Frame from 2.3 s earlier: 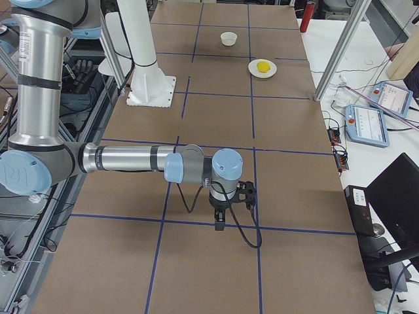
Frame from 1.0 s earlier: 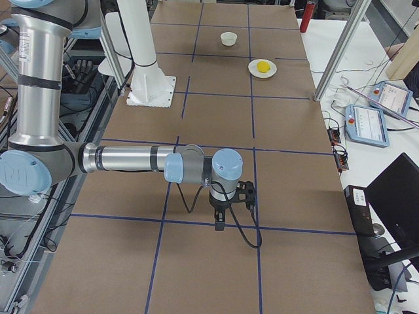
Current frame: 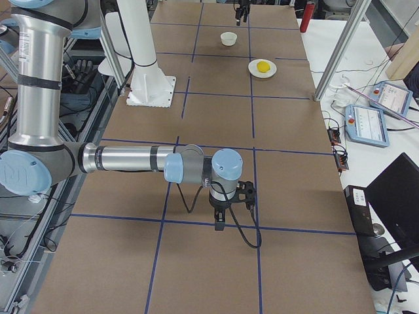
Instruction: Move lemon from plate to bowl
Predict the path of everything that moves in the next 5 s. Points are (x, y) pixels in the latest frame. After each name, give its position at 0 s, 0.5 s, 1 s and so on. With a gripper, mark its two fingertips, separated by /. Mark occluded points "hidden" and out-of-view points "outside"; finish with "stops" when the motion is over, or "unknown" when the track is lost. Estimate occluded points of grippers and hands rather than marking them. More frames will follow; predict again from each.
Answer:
yellow lemon: (263, 67) (263, 67) (263, 67) (263, 67) (263, 67) (264, 66) (264, 66) (252, 51) (236, 34) (234, 32) (232, 30)
robot's left gripper: (246, 29)/(239, 32) (253, 46)/(247, 50) (257, 55)/(251, 61) (262, 61)/(256, 67) (265, 63)/(259, 70) (264, 67)/(259, 73) (266, 61)/(262, 65) (251, 46)/(247, 50) (235, 36)/(233, 40) (232, 32)/(230, 36) (230, 33)/(229, 37)

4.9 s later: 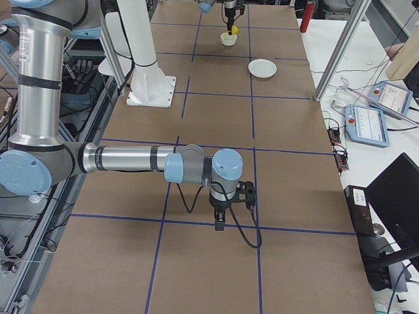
robot's left gripper: (231, 33)/(229, 37) (229, 34)/(228, 38) (229, 34)/(228, 38) (228, 32)/(225, 37) (228, 21)/(226, 26) outside/(232, 4) outside stops

